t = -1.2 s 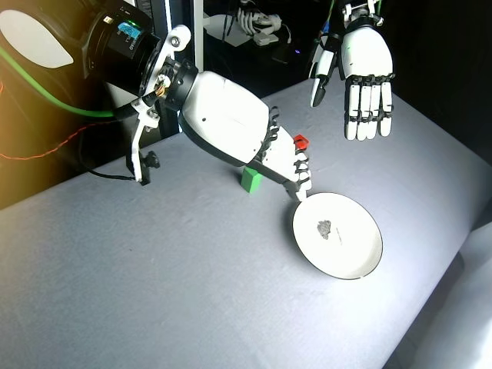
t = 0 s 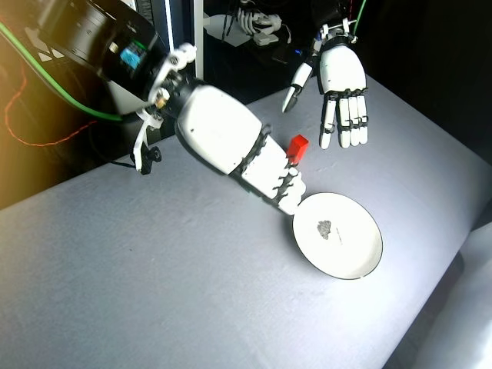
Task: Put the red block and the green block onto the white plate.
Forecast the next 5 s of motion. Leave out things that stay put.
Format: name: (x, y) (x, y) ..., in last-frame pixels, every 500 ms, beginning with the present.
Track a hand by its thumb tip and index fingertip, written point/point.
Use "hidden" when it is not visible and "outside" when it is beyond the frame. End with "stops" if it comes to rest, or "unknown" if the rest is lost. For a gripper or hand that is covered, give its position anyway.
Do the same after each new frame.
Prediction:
left robot hand: (251, 158)/(298, 184) (251, 158)/(292, 184) (251, 165)/(289, 194) (248, 169)/(283, 198) (247, 170)/(280, 197) (247, 171)/(280, 198) (247, 172)/(279, 198) (247, 172)/(278, 198) (246, 173)/(276, 197) (247, 174)/(273, 195) (249, 176)/(265, 189)
right robot hand: (284, 111)/(324, 147) (283, 119)/(310, 150) (281, 128)/(307, 158) (277, 133)/(306, 164) (279, 137)/(307, 167) (278, 141)/(306, 171) (279, 142)/(306, 171) (280, 143)/(306, 171) (280, 144)/(304, 171) (282, 145)/(304, 168) (287, 145)/(301, 160)

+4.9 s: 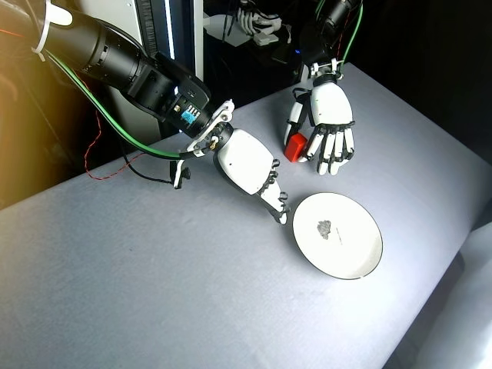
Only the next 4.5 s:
red block: (295, 148) (296, 148) (318, 166) (340, 193) (356, 206) (362, 210) (361, 219) hidden hidden (357, 233)
left robot hand: (248, 176)/(264, 189) (253, 175)/(269, 189) (280, 182)/(297, 198) (306, 203)/(324, 220) (320, 226)/(338, 244) (321, 223)/(342, 243) (318, 220)/(355, 250) (320, 211)/(374, 237) (289, 198)/(348, 226) (265, 188)/(327, 218)
right robot hand: (287, 145)/(301, 160) (288, 145)/(301, 161) (309, 161)/(324, 180) (330, 186)/(346, 206) (344, 199)/(361, 218) (349, 202)/(372, 224) (345, 202)/(388, 241) (333, 183)/(394, 230) (296, 129)/(333, 177) (266, 86)/(284, 135)

